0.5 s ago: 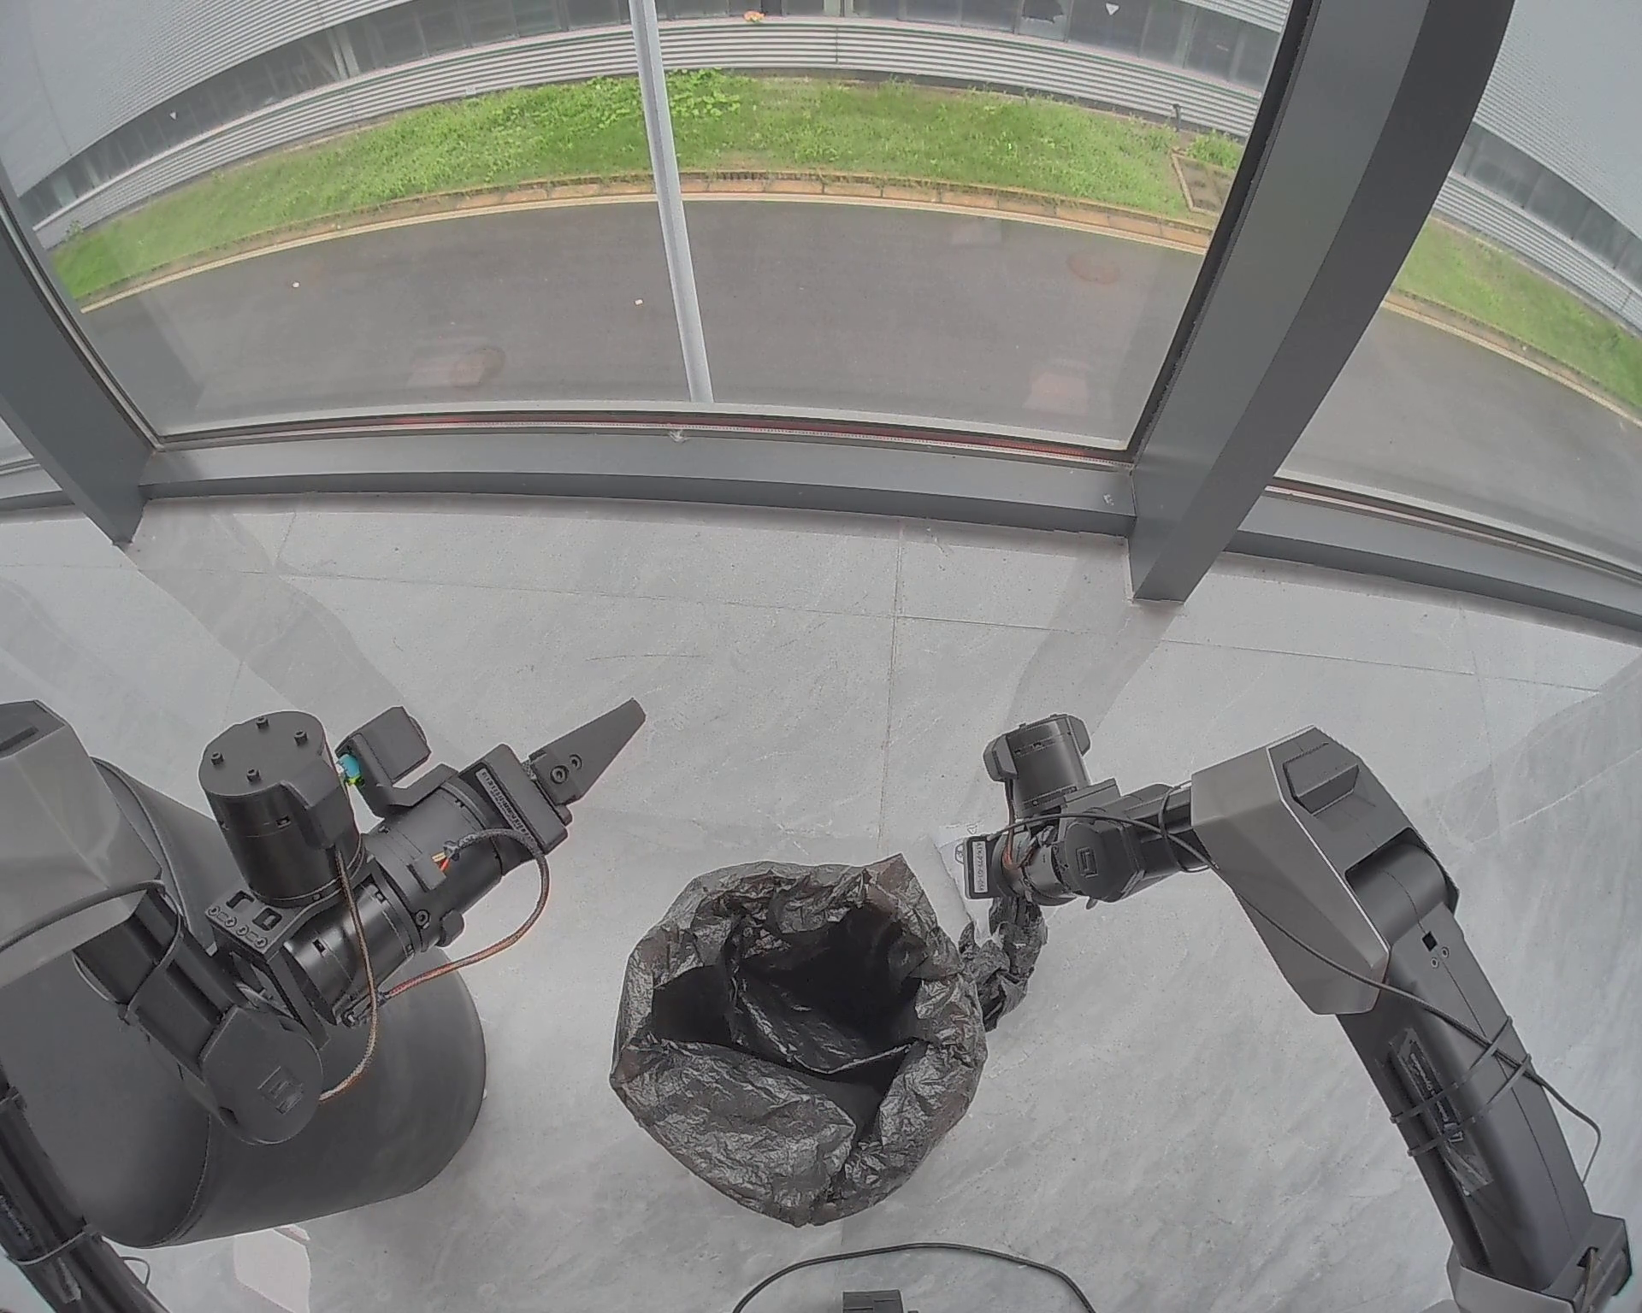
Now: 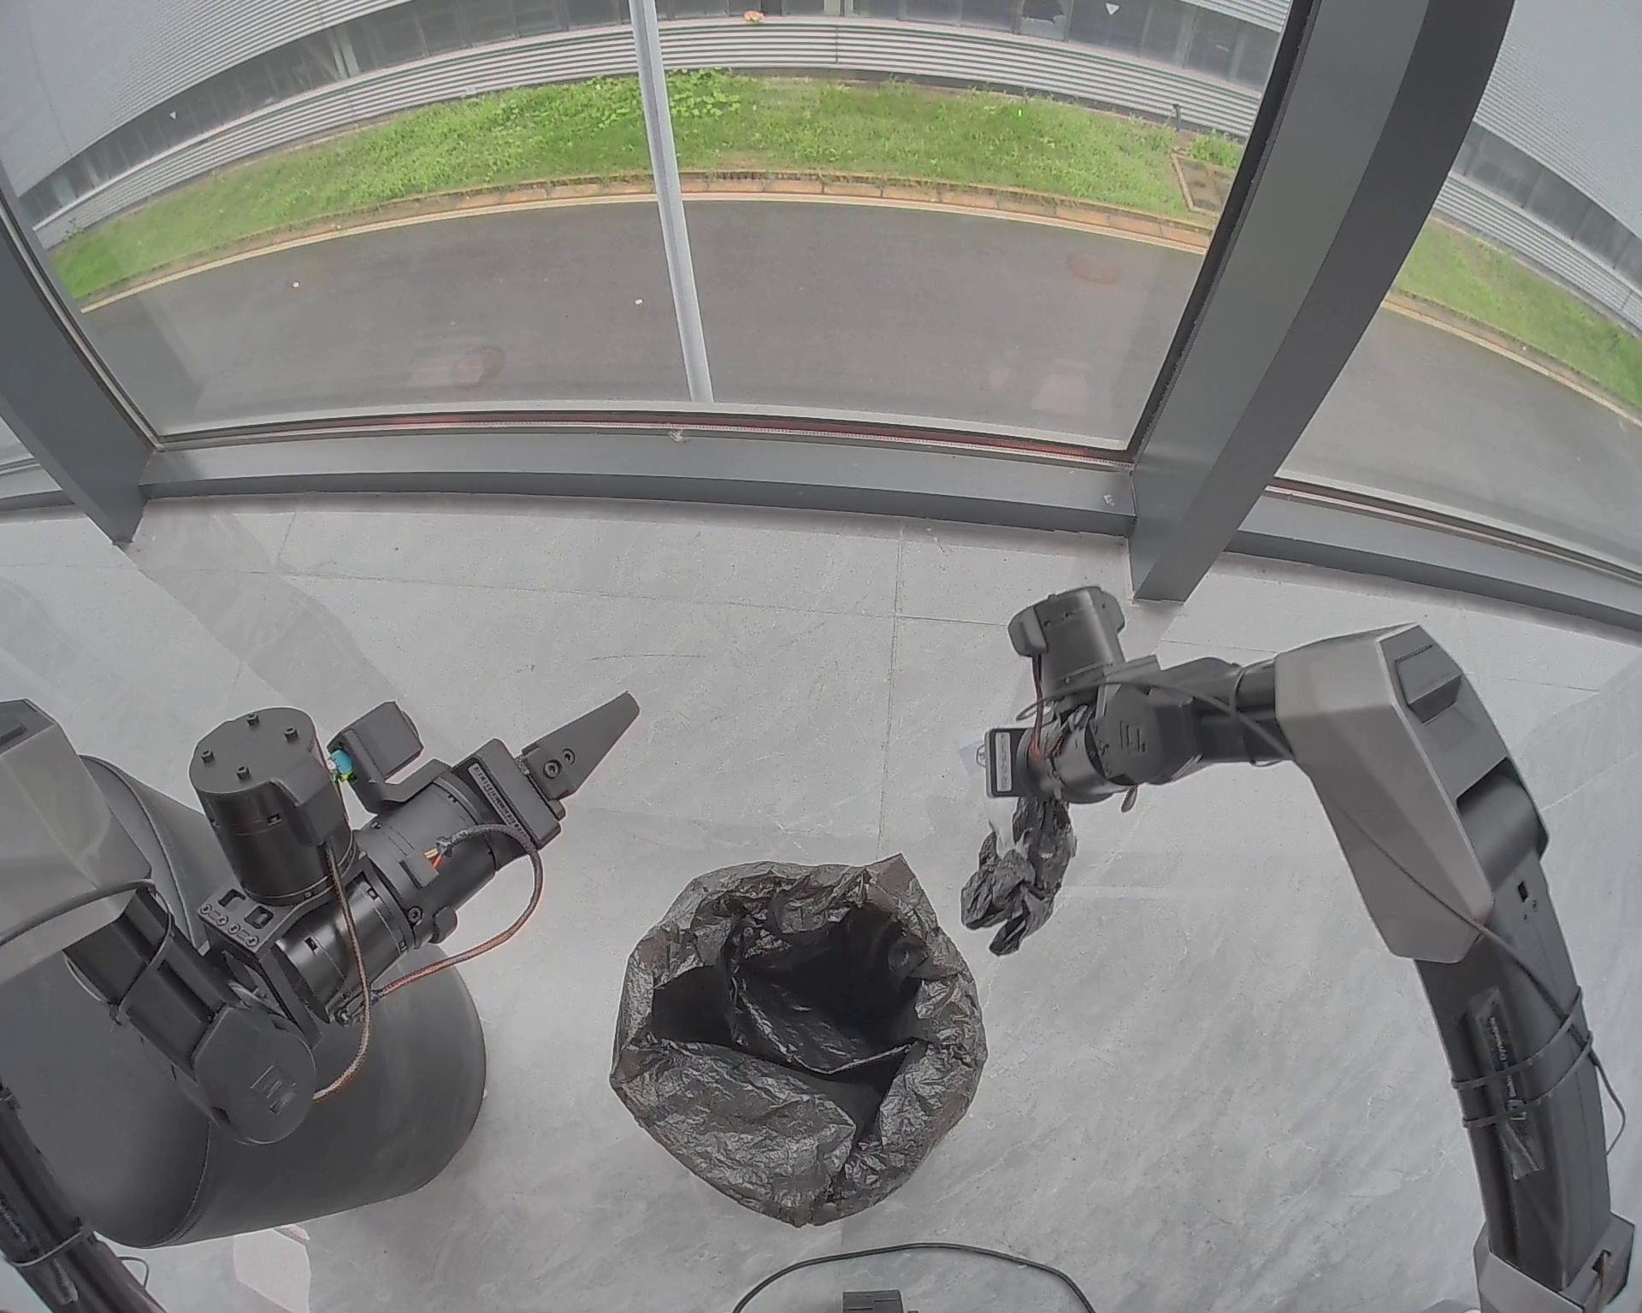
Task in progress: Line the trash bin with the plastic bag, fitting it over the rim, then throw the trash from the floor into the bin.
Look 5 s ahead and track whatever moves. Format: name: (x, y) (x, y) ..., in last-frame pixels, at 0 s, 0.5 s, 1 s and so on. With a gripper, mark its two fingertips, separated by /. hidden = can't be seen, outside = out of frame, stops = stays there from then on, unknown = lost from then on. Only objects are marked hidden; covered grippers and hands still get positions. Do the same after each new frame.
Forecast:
crumpled black plastic bag: (1019, 867) (963, 846) (908, 825) (851, 884) (817, 1016) (821, 1064) stops
white printed plastic bag: (998, 780) (934, 738) (870, 697) (800, 749) (751, 891) (749, 946) (759, 959) (757, 969) (802, 997) stops
robot's left gripper: (546, 760)/(632, 711) (524, 722)/(607, 670) (503, 693)/(584, 637) (501, 689)/(582, 633) (502, 690)/(582, 634) (502, 691)/(584, 636) (505, 695)/(587, 640) stops
robot's right gripper: (1022, 773)/(1030, 772) (1057, 617)/(1067, 618) (953, 549)/(965, 551) (829, 710)/(841, 709) (791, 877)/(803, 875) (785, 930)/(796, 928) (795, 944)/(806, 942) (782, 959)/(827, 949) (730, 945)/(875, 915) (687, 996)/(833, 960) (686, 1013)/(818, 984)

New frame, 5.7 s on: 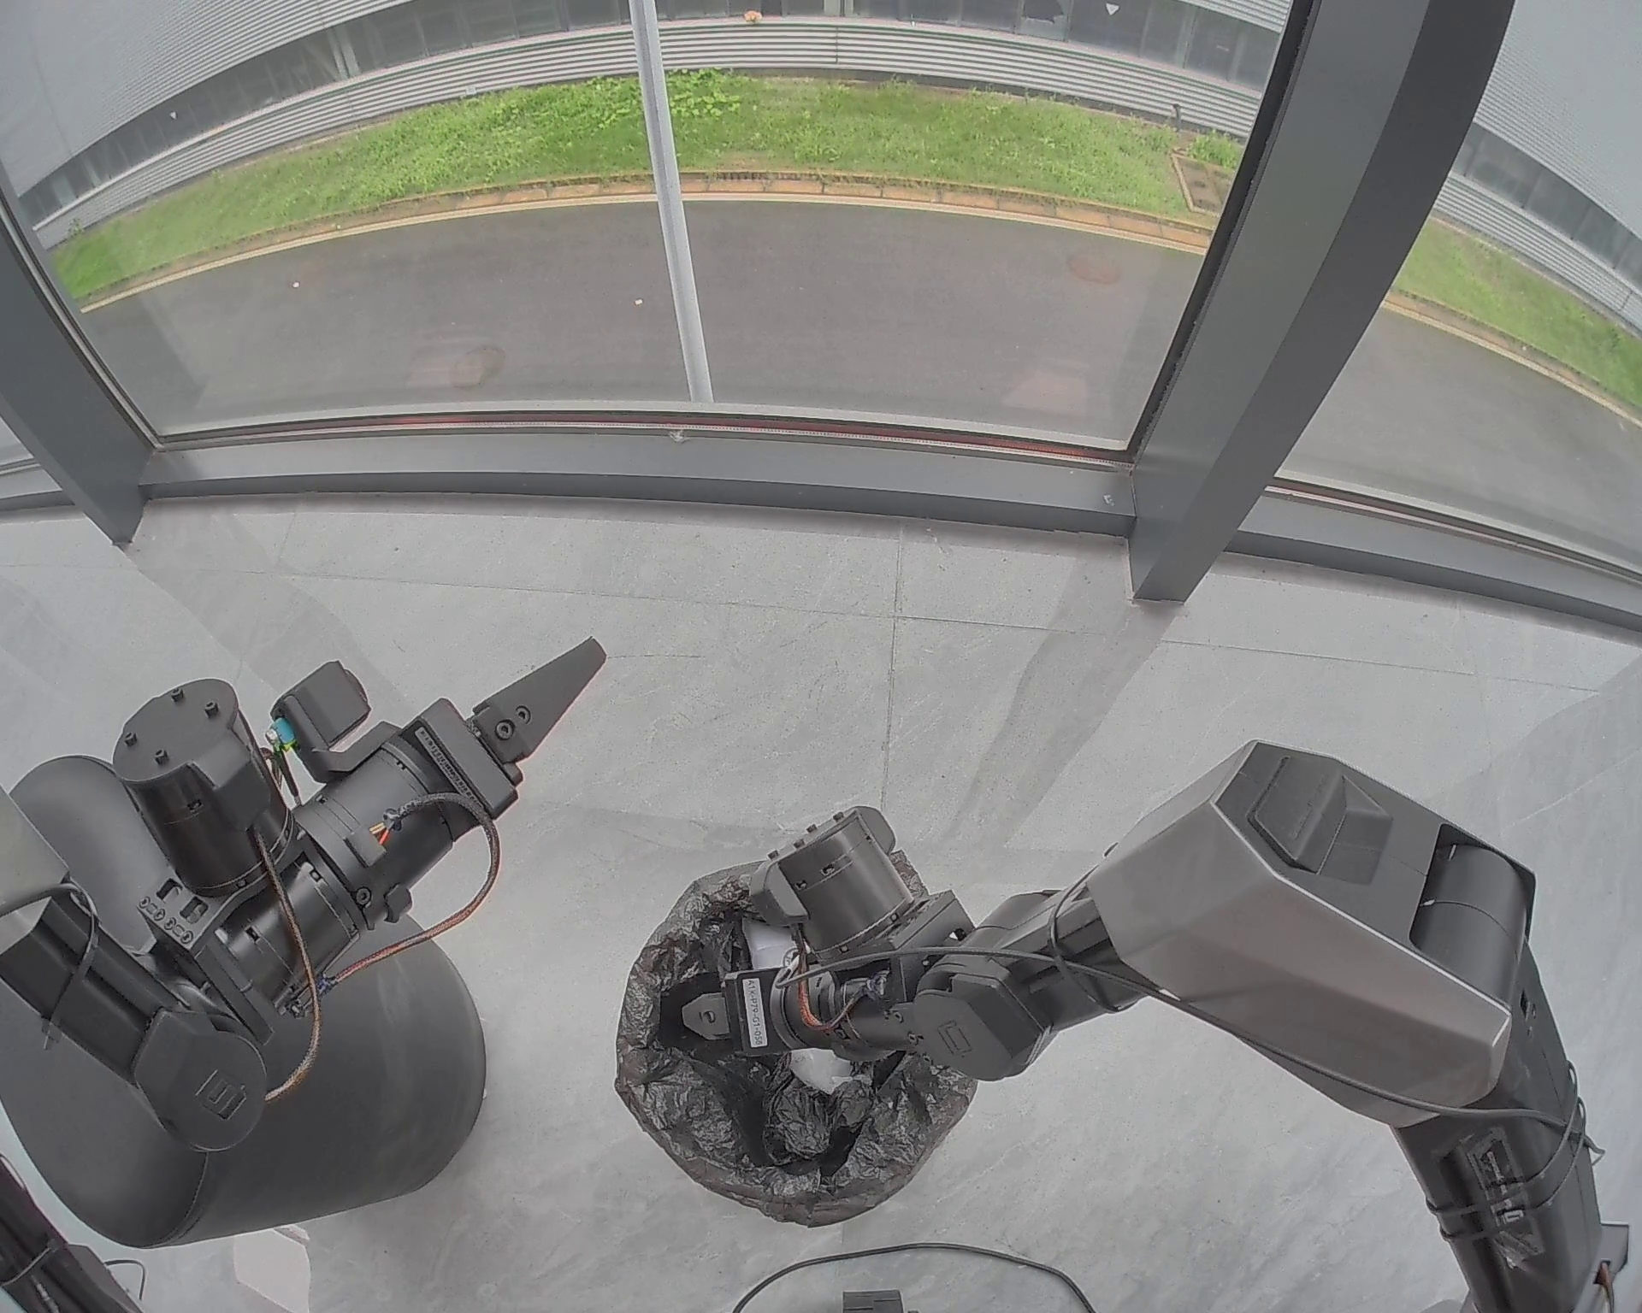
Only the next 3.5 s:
robot's left gripper: (516, 712)/(599, 659) (517, 714)/(601, 661) (524, 720)/(609, 669) (534, 725)/(622, 679) (497, 744)/(633, 758) (366, 798)/(510, 841) (129, 950)/(239, 1025) (36, 1039)/(129, 1106)
robot's right gripper: (697, 1011)/(819, 996) (709, 1009)/(829, 995) (708, 900)/(845, 893) (956, 719)/(1098, 735) (1381, 675)/(1489, 703) (1609, 799)/outside outside (1637, 1049)/outside

